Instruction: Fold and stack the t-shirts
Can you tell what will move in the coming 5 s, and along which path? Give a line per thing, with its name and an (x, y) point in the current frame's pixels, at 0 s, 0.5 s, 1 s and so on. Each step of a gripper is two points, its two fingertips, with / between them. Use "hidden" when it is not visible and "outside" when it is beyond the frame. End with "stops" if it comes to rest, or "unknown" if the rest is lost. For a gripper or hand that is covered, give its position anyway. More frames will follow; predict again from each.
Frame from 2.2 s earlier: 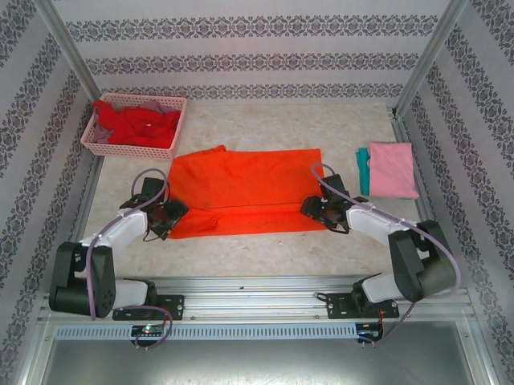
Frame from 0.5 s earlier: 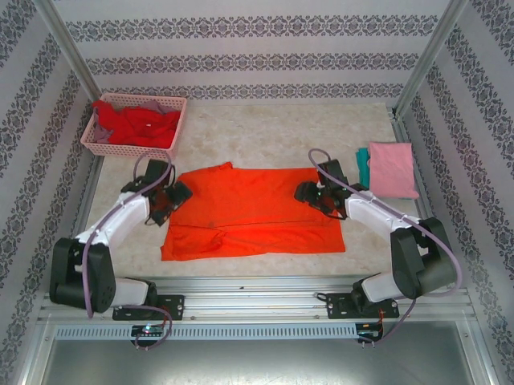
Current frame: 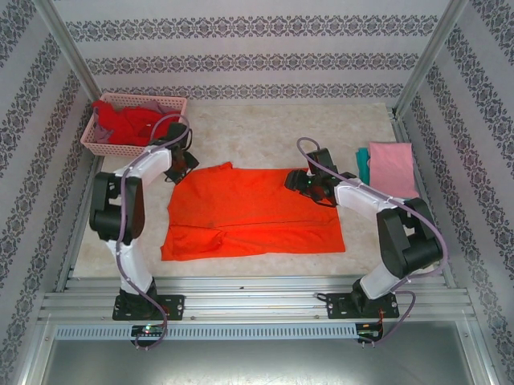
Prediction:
robot's left gripper: (180, 177)/(190, 167) (193, 167)/(202, 159) (195, 178)/(203, 171) (198, 175)/(198, 175) (189, 163)/(194, 158) (189, 170)/(195, 166) (192, 169)/(192, 169) (185, 171)/(191, 166) (188, 177)/(191, 174) (186, 173)/(192, 169) (186, 170)/(192, 166)

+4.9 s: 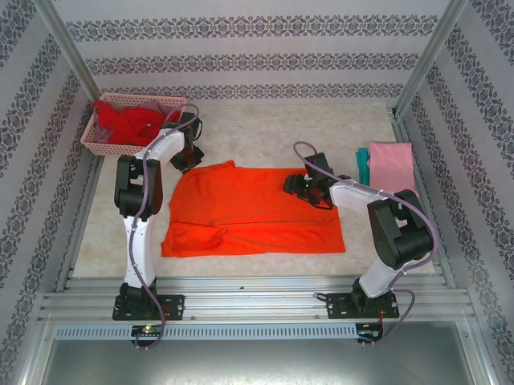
robot's right gripper: (287, 187)/(301, 193) (287, 187)/(301, 194) (286, 188)/(300, 194) (286, 189)/(300, 195) (286, 189)/(300, 195) (296, 184)/(310, 191) (326, 157)/(336, 162) (324, 166)/(332, 169) (328, 165)/(328, 165) (331, 164)/(331, 164) (336, 167)/(336, 167)

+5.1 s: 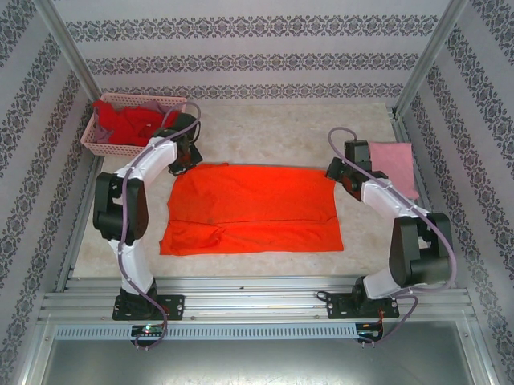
orange t-shirt: (252, 210) (250, 217) (248, 225) (248, 225) (247, 226) (249, 229) (250, 230) (250, 232) (250, 233) (249, 235) (248, 228)
robot's left gripper: (187, 166)/(187, 166) (181, 178)/(181, 178) (176, 193)/(176, 193) (177, 190)/(177, 190) (176, 198)/(176, 198) (178, 221)/(178, 221) (181, 227)/(181, 227) (180, 235)/(180, 235) (178, 240)/(178, 240) (179, 257)/(179, 257) (184, 243)/(184, 243)
robot's right gripper: (337, 168)/(337, 168) (339, 183)/(339, 183) (337, 199)/(337, 199) (331, 191)/(331, 191) (329, 188)/(329, 188) (328, 191)/(328, 191) (328, 193)/(328, 193) (327, 196)/(327, 196) (334, 193)/(334, 193) (333, 213)/(333, 213) (326, 211)/(326, 211)

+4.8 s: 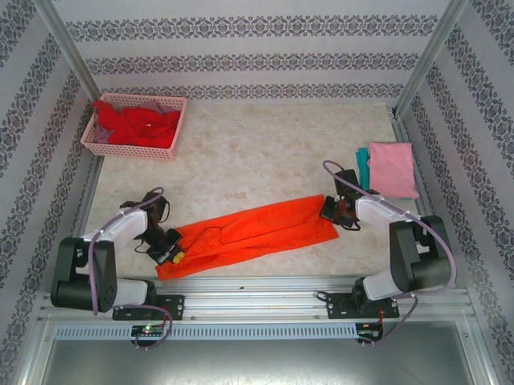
orange t-shirt: (248, 236) (249, 217) (249, 202) (249, 202) (247, 204) (245, 204) (243, 205) (242, 205) (257, 197) stops
robot's left gripper: (181, 259)/(181, 259) (187, 205)/(187, 205) (181, 205)/(181, 205) (181, 203)/(181, 203) (181, 188)/(181, 188) (174, 200)/(178, 197) (172, 194)/(185, 183) (190, 210)/(197, 204) (200, 184)/(209, 177) (215, 157)/(229, 149) (195, 149)/(219, 138)
robot's right gripper: (328, 216)/(328, 216) (327, 205)/(327, 205) (331, 208)/(331, 208) (329, 216)/(329, 216) (330, 218)/(330, 218) (324, 221)/(332, 227) (314, 204)/(330, 211) (262, 190)/(276, 193) (270, 194)/(284, 198) (266, 204)/(280, 208) (260, 171)/(276, 172)

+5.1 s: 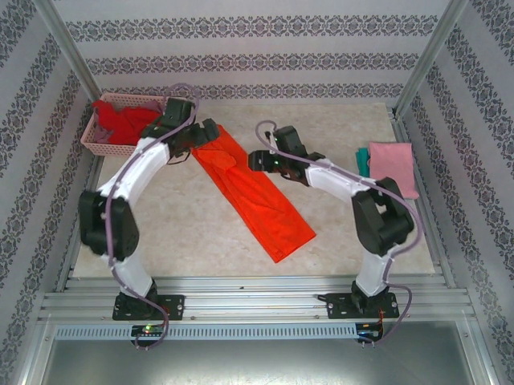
orange t-shirt: (255, 194) (253, 192) (268, 184) (285, 185) (288, 185) (280, 186) (265, 188) (261, 188) (258, 188) stops
robot's left gripper: (188, 146)/(213, 133) (173, 202)/(196, 186) (181, 198)/(204, 183) (214, 186)/(239, 178) (275, 187)/(287, 187) (267, 197)/(277, 196) (242, 198)/(253, 196) (219, 188)/(243, 182) (173, 184)/(199, 177) (166, 198)/(191, 189) (169, 200)/(193, 191)
robot's right gripper: (251, 161)/(267, 161) (216, 155)/(229, 156) (246, 142)/(259, 147) (286, 144)/(300, 151) (315, 156)/(325, 163) (298, 156)/(302, 159) (280, 156)/(287, 159) (289, 168)/(307, 168) (254, 242)/(266, 218) (243, 262)/(245, 246) (247, 254)/(248, 246)

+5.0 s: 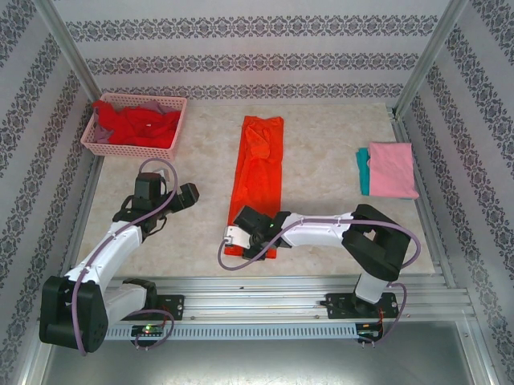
orange t-shirt: (257, 188) (257, 188) (257, 189) (259, 190) (260, 177) (260, 171) (260, 168) (258, 163) stops
robot's left gripper: (169, 200)/(193, 191) (169, 199)/(193, 190) (169, 199)/(193, 190) (174, 199)/(197, 191) (180, 184)/(204, 189) (186, 183)/(208, 197) (190, 181)/(212, 197) (198, 183)/(218, 199) (200, 184)/(220, 201) (209, 184)/(230, 199) (219, 166)/(240, 165)
robot's right gripper: (247, 253)/(248, 246) (248, 254)/(249, 246) (246, 247)/(246, 247) (254, 250)/(254, 249) (257, 210)/(257, 210) (258, 183)/(258, 183) (260, 173)/(260, 173) (255, 166)/(255, 166) (252, 165)/(252, 165) (252, 164)/(261, 144) (270, 157)/(286, 156)

